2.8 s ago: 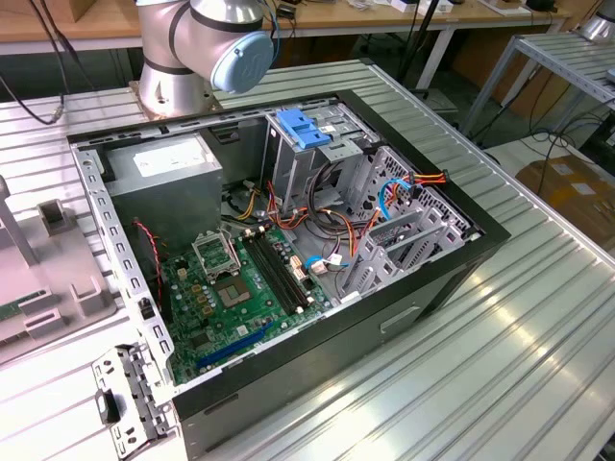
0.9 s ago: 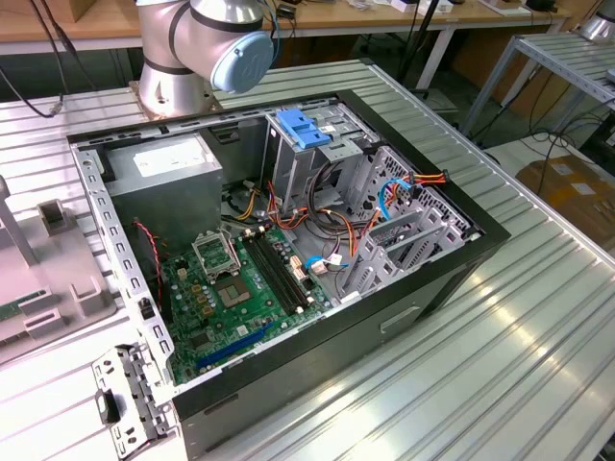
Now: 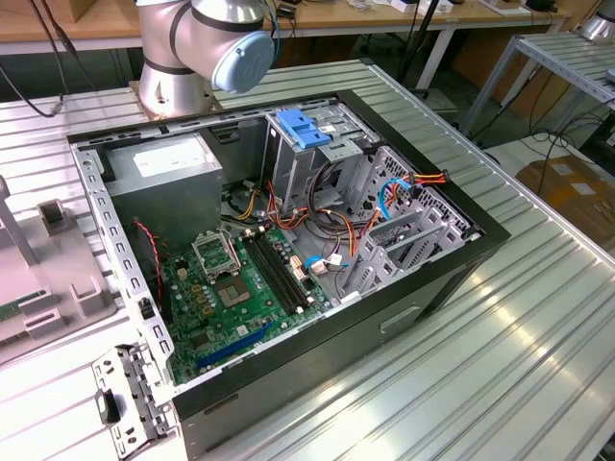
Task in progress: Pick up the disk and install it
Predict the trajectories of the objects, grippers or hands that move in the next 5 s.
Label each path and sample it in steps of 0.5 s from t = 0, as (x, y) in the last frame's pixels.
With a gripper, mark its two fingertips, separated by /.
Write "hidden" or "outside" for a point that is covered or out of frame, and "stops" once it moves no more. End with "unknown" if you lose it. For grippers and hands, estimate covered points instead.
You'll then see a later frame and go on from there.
hard disk in blue caddy: hidden hidden hidden hidden hidden hidden hidden (0, 96) (3, 92) (6, 88) (12, 86)

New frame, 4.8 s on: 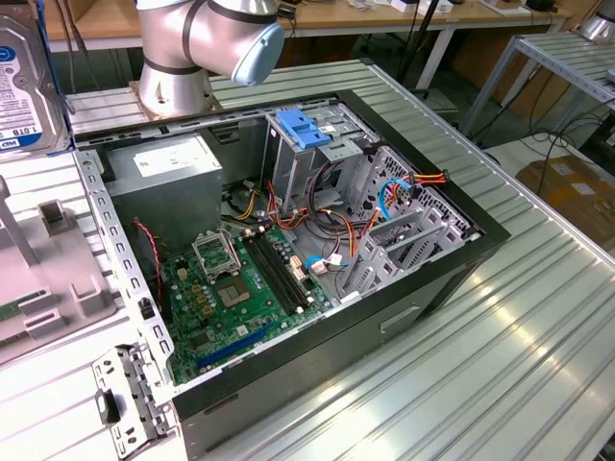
hard disk in blue caddy: (8, 85) (18, 86) (27, 88) (35, 89) (43, 89) (54, 90) (65, 91) (72, 93) (78, 94) (85, 95) (92, 96)
gripper: outside outside outside outside outside (5, 75)/(14, 93) (21, 76)/(30, 94) (30, 77)/(40, 95) (40, 78)/(50, 97) (47, 80)/(57, 98) (56, 82)/(67, 100)

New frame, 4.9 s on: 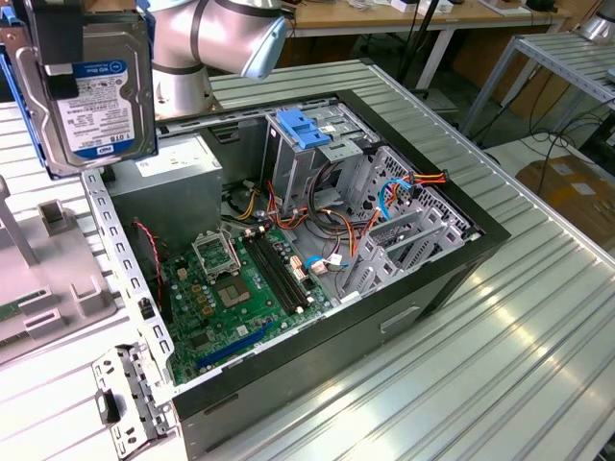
hard disk in blue caddy: (90, 96) (97, 97) (104, 99) (111, 100) (121, 102) (130, 105) (138, 110) (146, 114) (154, 118) (162, 123) (170, 129)
gripper: (55, 81)/(65, 100) (62, 83)/(73, 101) (70, 84)/(81, 103) (80, 86)/(91, 104) (89, 87)/(101, 106) (101, 90)/(112, 109) (108, 93)/(120, 112) (118, 99)/(131, 118) (126, 105)/(139, 124) (133, 110)/(147, 130) (142, 115)/(156, 136)

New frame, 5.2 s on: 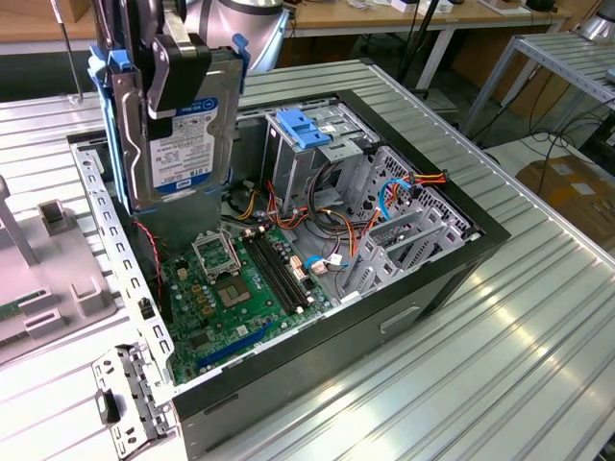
hard disk in blue caddy: (173, 131) (180, 135) (187, 139) (194, 144) (201, 148) (208, 153) (215, 159) (222, 164) (232, 171) (242, 176) (251, 181)
gripper: (146, 118)/(160, 138) (153, 121)/(167, 142) (161, 125)/(175, 146) (167, 130)/(182, 151) (175, 135)/(190, 156) (182, 140)/(197, 162) (188, 145)/(205, 167) (195, 149)/(211, 172) (203, 155)/(220, 178) (212, 161)/(230, 184) (223, 167)/(241, 190)

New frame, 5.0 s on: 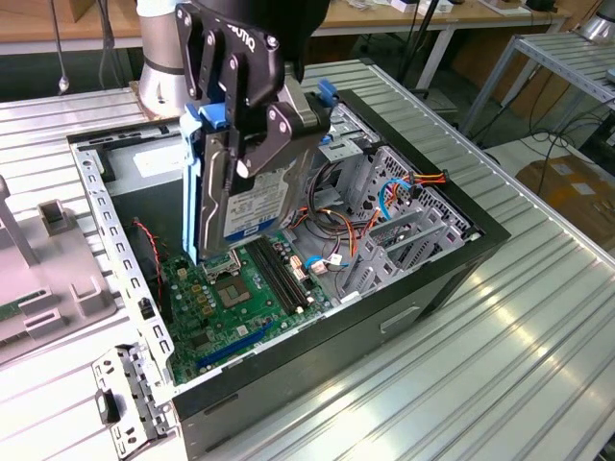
hard disk in blue caddy: (251, 181) (258, 184) (266, 186) (275, 187) (284, 188) (292, 188) (303, 188) (313, 187) (324, 186) (335, 185) (346, 184)
gripper: (223, 167)/(241, 190) (231, 169)/(250, 193) (238, 171)/(257, 195) (247, 173)/(266, 197) (256, 174)/(275, 197) (266, 173)/(285, 197) (277, 173)/(296, 196) (287, 173)/(307, 196) (298, 173)/(318, 196) (308, 172)/(328, 195) (321, 171)/(342, 194)

